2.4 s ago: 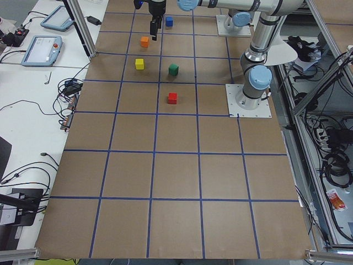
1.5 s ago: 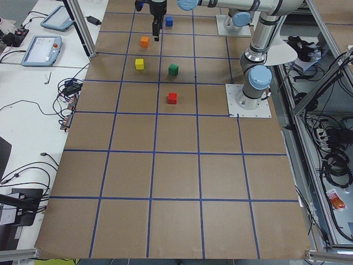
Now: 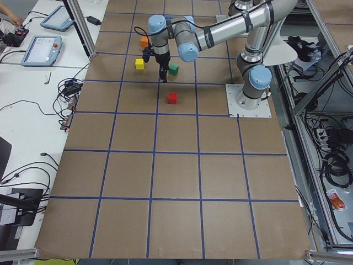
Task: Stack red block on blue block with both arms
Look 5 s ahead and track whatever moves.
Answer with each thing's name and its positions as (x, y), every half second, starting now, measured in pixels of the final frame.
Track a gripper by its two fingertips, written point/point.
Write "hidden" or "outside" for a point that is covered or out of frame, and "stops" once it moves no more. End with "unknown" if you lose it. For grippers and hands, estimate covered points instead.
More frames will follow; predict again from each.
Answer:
red block: (173, 98) (171, 97) (169, 96) (167, 94) (164, 70) (161, 50) (160, 53) stops
robot's left gripper: (166, 84)/(168, 73) (170, 100)/(172, 89) (171, 103)/(173, 93) (164, 96)/(166, 90) (156, 66)/(157, 60) (161, 52)/(162, 46) (160, 55)/(160, 49) (159, 55)/(160, 46) (152, 53)/(154, 42) (153, 51)/(157, 39) (159, 44)/(163, 33)
robot's right gripper: outside outside outside outside outside outside outside (164, 1)/outside (166, 1)/outside (168, 0)/outside (170, 2)/outside

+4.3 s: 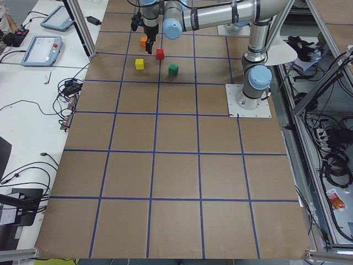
robot's left gripper: (151, 53)/(155, 41) (157, 47)/(161, 36) (162, 42)/(165, 31) stops
robot's right gripper: (168, 0)/outside (169, 0)/outside (172, 6)/outside (176, 9)/(179, 2) (177, 9)/(179, 2) (177, 14)/(178, 7) (170, 28)/(171, 21) (165, 38)/(167, 31) (161, 48)/(162, 41) (160, 54)/(162, 46) (160, 56)/(162, 49)

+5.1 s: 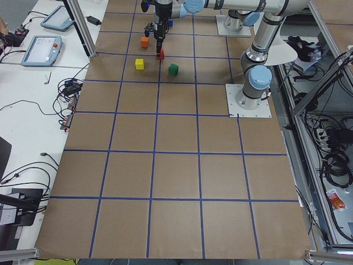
red block: (160, 54) (159, 51) hidden hidden hidden hidden hidden hidden hidden (169, 14) (169, 15)
robot's right gripper: (160, 56)/(162, 49) (161, 55)/(161, 51) (161, 39)/(162, 35) (163, 18)/(165, 14) (163, 10)/(164, 6) (161, 8)/(161, 4) (166, 13)/(166, 10) (169, 15)/(168, 11) stops

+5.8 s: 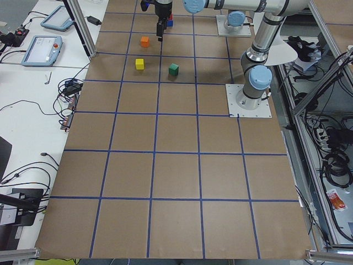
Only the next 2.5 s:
robot's right gripper: (171, 19)/(171, 14) (171, 15)/(170, 8) outside outside outside outside

